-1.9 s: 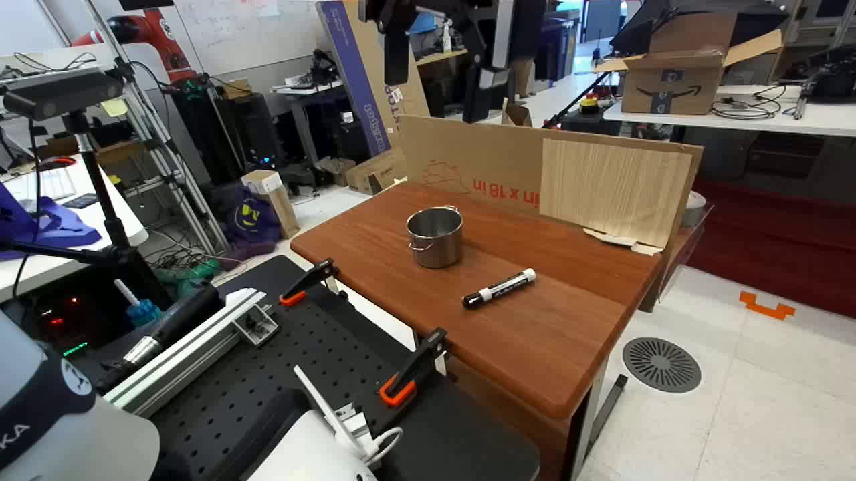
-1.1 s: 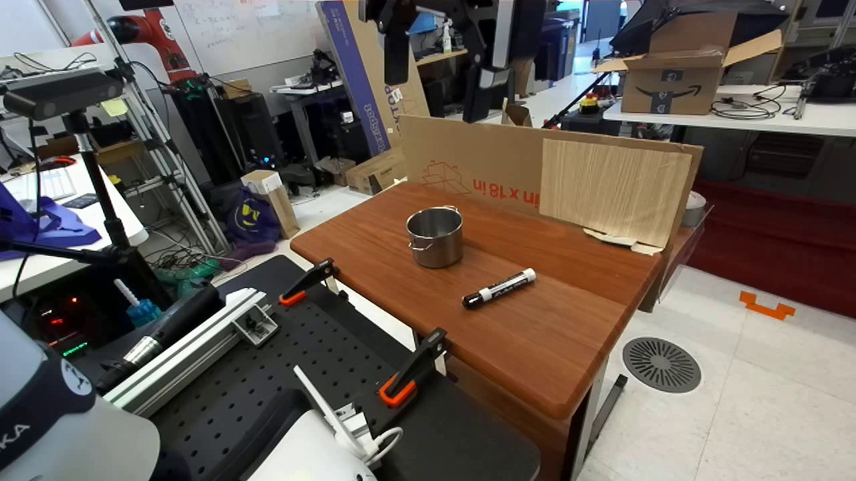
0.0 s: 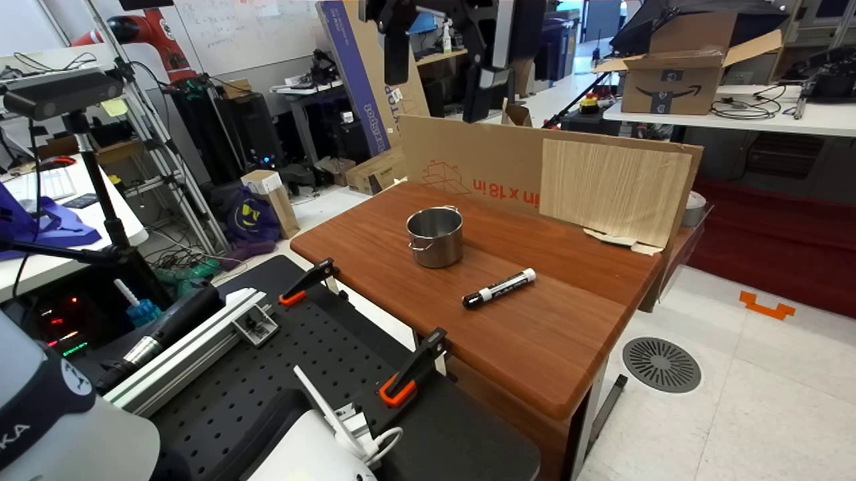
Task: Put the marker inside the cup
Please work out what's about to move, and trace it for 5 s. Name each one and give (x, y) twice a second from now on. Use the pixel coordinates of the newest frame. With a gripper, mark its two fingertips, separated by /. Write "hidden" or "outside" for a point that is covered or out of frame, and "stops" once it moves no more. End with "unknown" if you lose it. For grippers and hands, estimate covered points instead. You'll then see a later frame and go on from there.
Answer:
gripper: (474, 120)/(400, 87) (474, 120)/(400, 87) (474, 120)/(400, 87) (474, 120)/(400, 87) (466, 147)/(402, 110) (488, 217)/(440, 174) (526, 250)/(487, 208) (540, 270)/(508, 232) (543, 299)/(512, 263) (536, 295)/(515, 273) (530, 286)/(523, 279)

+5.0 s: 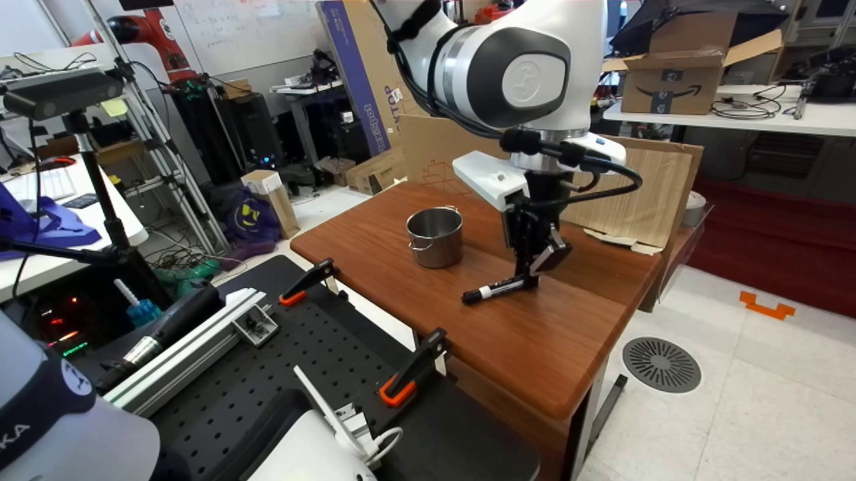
black and white marker: (500, 289) (510, 263) (494, 224) (466, 202) (439, 180) (444, 183) (449, 195) (445, 205) (442, 216) (441, 226) (440, 228)
gripper: (530, 286)/(523, 279) (541, 261)/(533, 254) (523, 213)/(516, 207) (481, 177)/(474, 172) (463, 163)/(456, 159) (467, 165)/(460, 161) (470, 178)/(464, 174) (466, 189)/(459, 185) (461, 201)/(454, 198) (468, 205)/(452, 197) (474, 203)/(444, 189)

